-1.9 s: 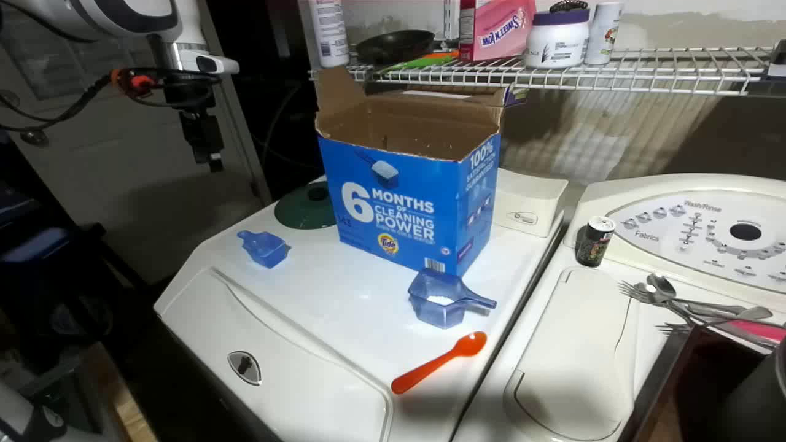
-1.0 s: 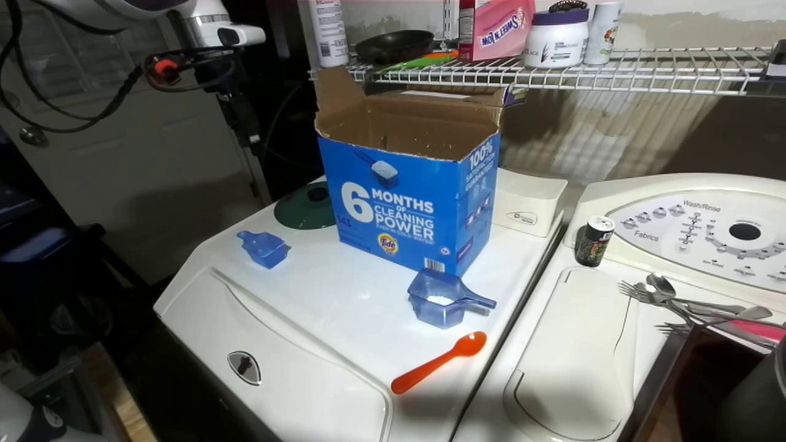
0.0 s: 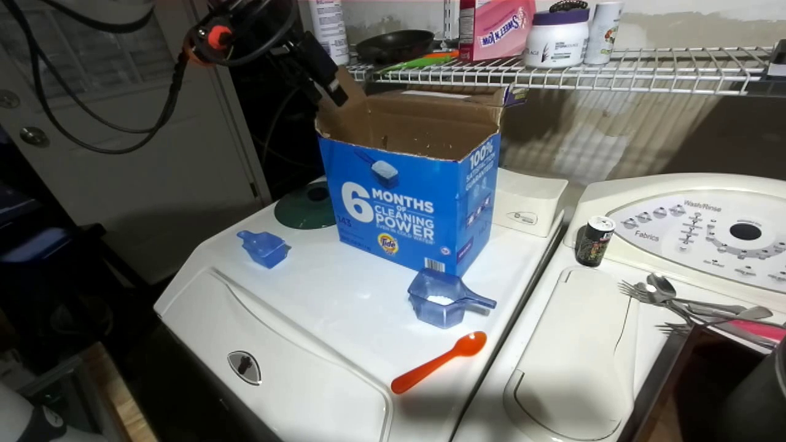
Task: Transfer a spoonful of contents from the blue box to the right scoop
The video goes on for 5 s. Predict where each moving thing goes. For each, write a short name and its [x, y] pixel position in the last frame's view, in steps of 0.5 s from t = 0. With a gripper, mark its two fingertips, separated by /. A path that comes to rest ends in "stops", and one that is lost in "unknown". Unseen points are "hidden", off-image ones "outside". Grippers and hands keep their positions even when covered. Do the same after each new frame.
gripper: [343, 102]/[320, 101] [351, 106]/[327, 105] [375, 100]/[342, 99] [389, 104]/[349, 103] [389, 123]/[350, 119] [402, 139]/[365, 133] [403, 144]/[369, 136] [399, 145]/[370, 138] [394, 147]/[376, 142] [387, 146]/[384, 145] [381, 144]/[379, 143]

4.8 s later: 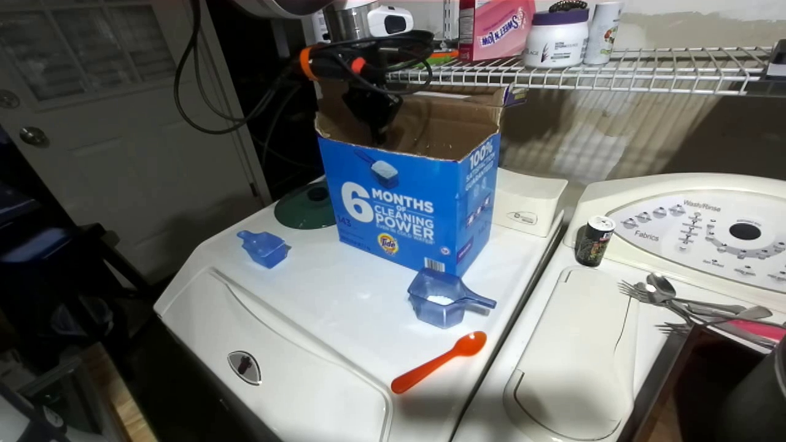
metal spoon: hidden hidden hidden hidden hidden hidden [427, 183] [435, 175] [438, 160] [435, 144] [430, 133]
gripper: [382, 144]/[380, 144] [381, 144]/[379, 143] [394, 150]/[393, 150] [396, 150]/[394, 151] [399, 150]/[398, 151] [402, 149]/[400, 150] [412, 147]/[410, 147] [416, 141]/[415, 142] [415, 125]/[414, 127] [409, 110]/[407, 111] [401, 102]/[399, 104]

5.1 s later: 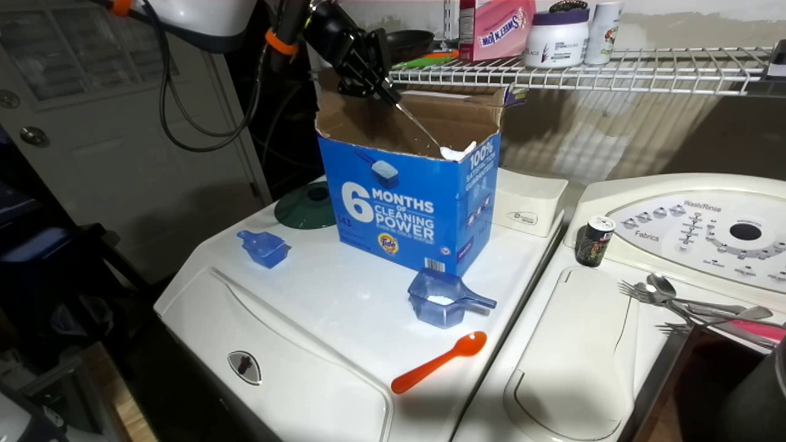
metal spoon: [429, 130] [424, 123] [419, 116] [413, 109] [402, 109] [396, 114] [385, 128] [370, 145] [368, 159] [375, 172] [380, 185]
spoonful of white detergent powder: [458, 152] [454, 144] [451, 136] [446, 129] [434, 131] [426, 137] [412, 153] [395, 173] [392, 189] [401, 203] [407, 217]
gripper: [398, 100]/[397, 102] [387, 95]/[386, 97] [383, 87]/[382, 89] [378, 77]/[377, 79] [369, 76]/[368, 78] [365, 78]/[364, 81] [358, 85]/[357, 87] [342, 104]/[342, 105] [339, 115]/[339, 117] [350, 131]/[350, 132] [354, 146]/[354, 147]

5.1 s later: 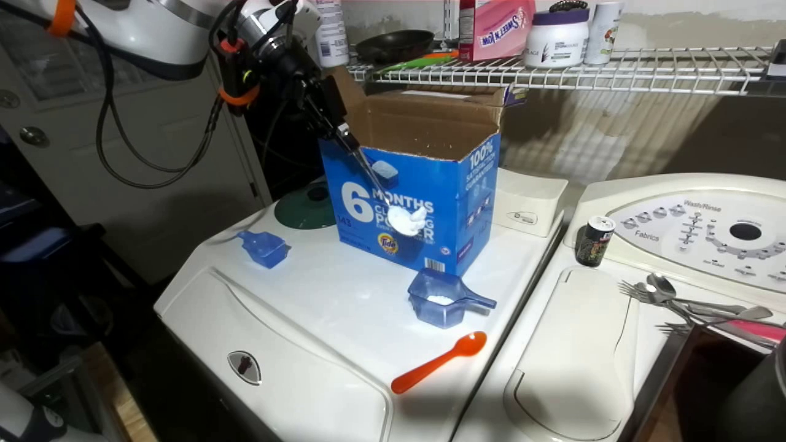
metal spoon: [381, 188] [383, 201] [384, 210] [391, 218] [395, 222] [400, 227] [405, 231] [408, 234] [412, 237] stops
spoonful of white detergent powder: [408, 221] [410, 234] [411, 247] [417, 253] [421, 258] [425, 262] [428, 266] [431, 270] [433, 274] stops
gripper: [356, 148]/[355, 149] [359, 161]/[359, 162] [362, 173]/[361, 173] [368, 179]/[367, 179] [373, 184]/[372, 184] [378, 184]/[378, 184] [381, 191]/[380, 192] [386, 200]/[385, 200] [391, 199]/[390, 199] stops

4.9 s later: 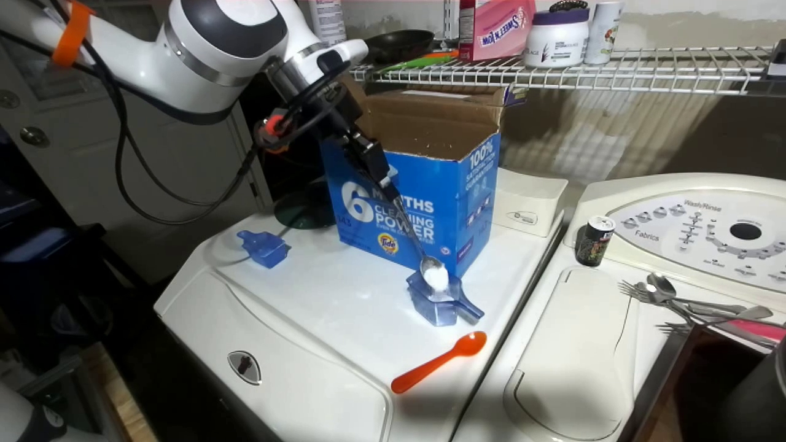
metal spoon: [415, 238] [414, 235] [413, 233] [413, 232] [415, 232] [419, 229] [410, 222] [383, 217] [354, 212] [335, 222] [317, 231]
spoonful of white detergent powder: [436, 279] [436, 278] [437, 285] [438, 292] stops
gripper: [394, 197]/[394, 197] [393, 193]/[392, 193] [393, 190]/[392, 190] [395, 192]/[394, 191] [397, 193]/[397, 192] [400, 189]/[399, 189] [391, 180]/[391, 179] [365, 180]/[364, 180] [336, 170]/[335, 170] [311, 177]/[310, 177] [295, 195]/[294, 195]

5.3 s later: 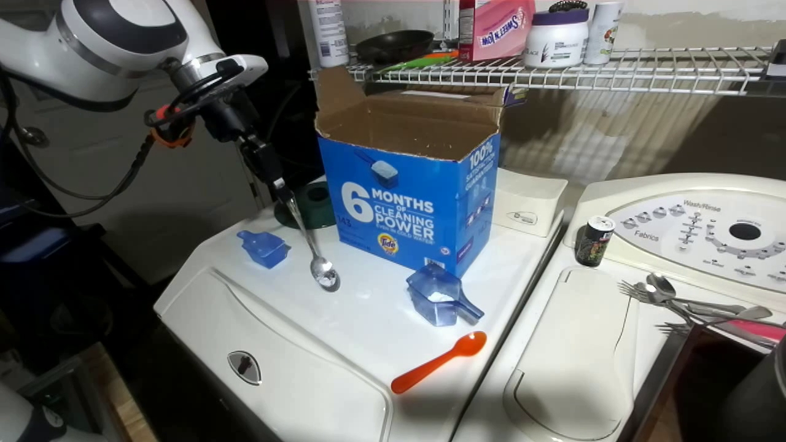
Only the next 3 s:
metal spoon: [305, 237] [313, 246] [322, 253] [327, 258] [334, 272] [336, 279] [336, 279]
gripper: [289, 199]/[288, 199] [294, 211]/[294, 211] [303, 222]/[303, 222] [309, 224]/[308, 224] [317, 230]/[308, 232] [322, 221]/[306, 225] [317, 221]/[304, 220]

